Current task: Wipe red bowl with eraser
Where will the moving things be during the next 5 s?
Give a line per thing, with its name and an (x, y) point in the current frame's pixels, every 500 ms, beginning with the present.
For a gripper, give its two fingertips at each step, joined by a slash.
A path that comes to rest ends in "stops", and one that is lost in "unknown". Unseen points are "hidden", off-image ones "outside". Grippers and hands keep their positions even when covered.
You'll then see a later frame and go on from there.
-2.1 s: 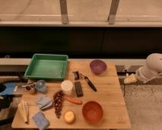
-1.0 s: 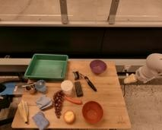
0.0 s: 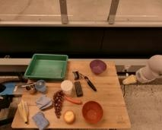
robot's right gripper: (126, 83)/(143, 81) (116, 83)/(130, 79) (103, 86)/(115, 78) (93, 92)/(103, 80) (92, 93)/(103, 80) (83, 92)/(92, 79) (78, 93)/(86, 81) (75, 95)/(83, 83) (76, 96)/(83, 85) (76, 96)/(84, 85) (78, 94)/(83, 88)

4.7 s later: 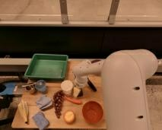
black rectangular eraser: (79, 89) (79, 88) (83, 84) (93, 80) (102, 82) (107, 87) (103, 93) (99, 98) (98, 101) (98, 102) (98, 108)
robot's right gripper: (77, 96)/(84, 86) (79, 92)/(82, 89) (85, 86)/(86, 86) (96, 82)/(97, 81) (108, 86)/(109, 85) (112, 92)/(112, 91) (109, 98)/(109, 97) (105, 104)/(105, 103) (104, 105)/(105, 104) (104, 106)/(104, 105) (107, 112)/(107, 111)

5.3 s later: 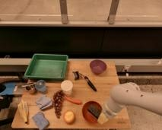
black rectangular eraser: (96, 113) (97, 111) (97, 107) (92, 107) (92, 111) (97, 112) (98, 108) (99, 108) (99, 109) (99, 108) (93, 106)
red bowl: (93, 112) (93, 112) (93, 110) (93, 110) (93, 110) (93, 110) (93, 110) (93, 110) (93, 110) (94, 110) (93, 108)
robot's right gripper: (103, 117)/(103, 116) (103, 117)/(104, 116) (104, 111)/(105, 110) (99, 110)/(100, 109) (97, 115)/(98, 114) (104, 117)/(105, 116) (102, 111)/(103, 110) (98, 111)/(99, 110) (101, 118)/(102, 117) (106, 112)/(107, 111) (100, 109)/(101, 108)

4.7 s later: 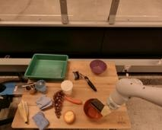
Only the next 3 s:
black rectangular eraser: (98, 106) (90, 106) (88, 111) (93, 112) (93, 107) (91, 104) (89, 105)
robot's right gripper: (105, 110)/(106, 110) (96, 110)/(97, 109) (95, 115)/(95, 114) (99, 116)/(100, 115) (102, 110)/(103, 109) (97, 107)/(97, 106) (96, 112)/(97, 111)

